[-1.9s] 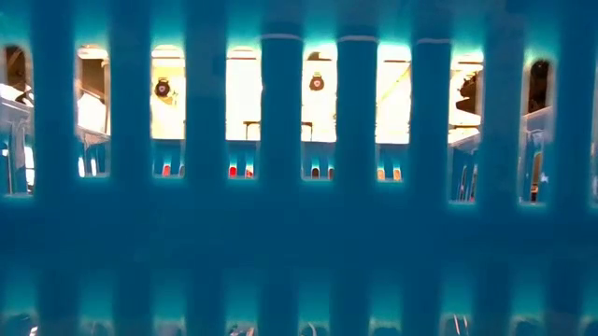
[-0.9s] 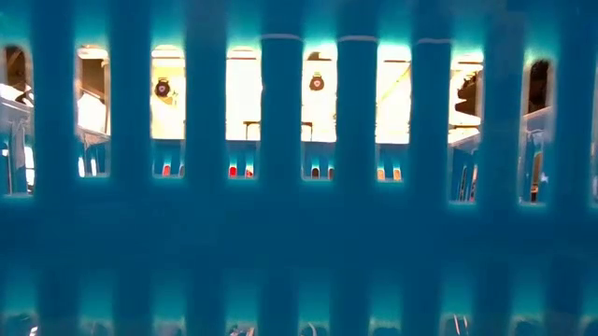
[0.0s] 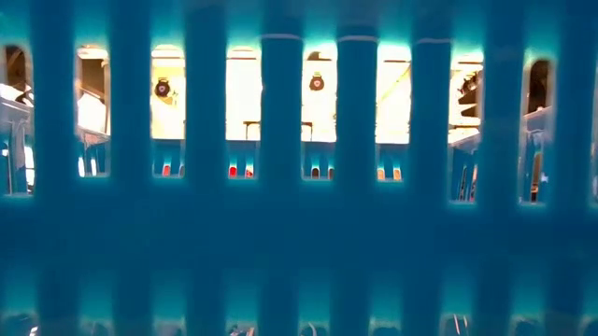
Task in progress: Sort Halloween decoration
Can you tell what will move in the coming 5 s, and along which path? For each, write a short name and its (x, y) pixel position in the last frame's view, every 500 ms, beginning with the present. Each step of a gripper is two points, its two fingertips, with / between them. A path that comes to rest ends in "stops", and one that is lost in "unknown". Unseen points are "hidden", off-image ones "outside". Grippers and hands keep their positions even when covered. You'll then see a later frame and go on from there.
right gripper: (461, 113)/(458, 101) (488, 119)/(489, 109) (456, 132)/(480, 132) (448, 156)/(477, 156) (448, 163)/(477, 163) outside outside outside outside outside outside

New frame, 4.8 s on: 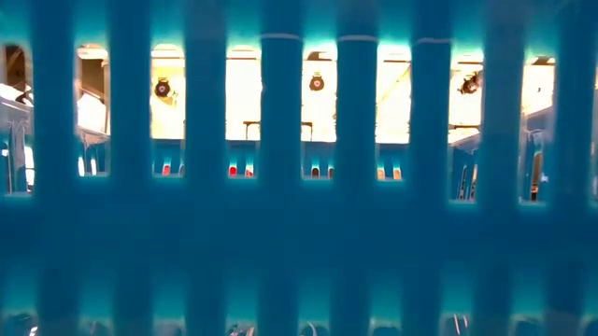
right gripper: outside outside outside (439, 160)/(458, 160) (438, 159)/(457, 159) (435, 140)/(453, 140) outside outside outside outside (402, 154)/(430, 154)

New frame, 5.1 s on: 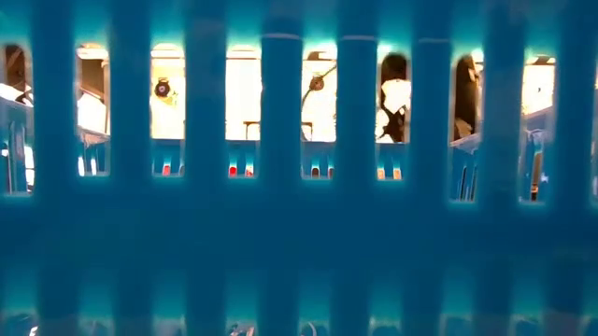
right gripper: (402, 154)/(430, 154) (408, 174)/(437, 174) (411, 182)/(439, 182) (422, 175)/(447, 175) (429, 173)/(448, 173) (431, 175)/(448, 175) (433, 179)/(447, 179) (435, 182)/(447, 182) (425, 131)/(437, 131) outside outside

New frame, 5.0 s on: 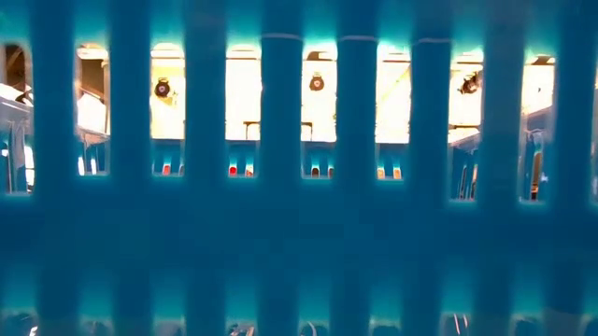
right gripper: outside outside outside outside outside outside outside outside outside (299, 94)/(310, 87) (275, 97)/(296, 95)

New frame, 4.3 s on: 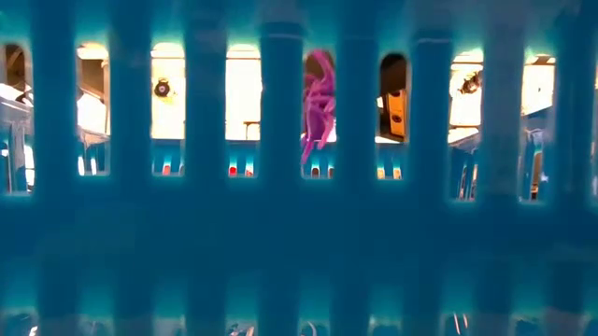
left gripper: (117, 105)/(117, 93) (117, 105)/(117, 93) (117, 105)/(117, 93) (122, 111)/(122, 99) (125, 115)/(125, 101) (121, 111)/(121, 98) (118, 106)/(118, 95) outside outside outside outside
right gripper: (308, 93)/(316, 84) (285, 96)/(302, 92) (261, 98)/(288, 99) (257, 100)/(285, 104) (260, 109)/(287, 114) (269, 131)/(291, 132) (277, 152)/(295, 150) outside outside outside outside

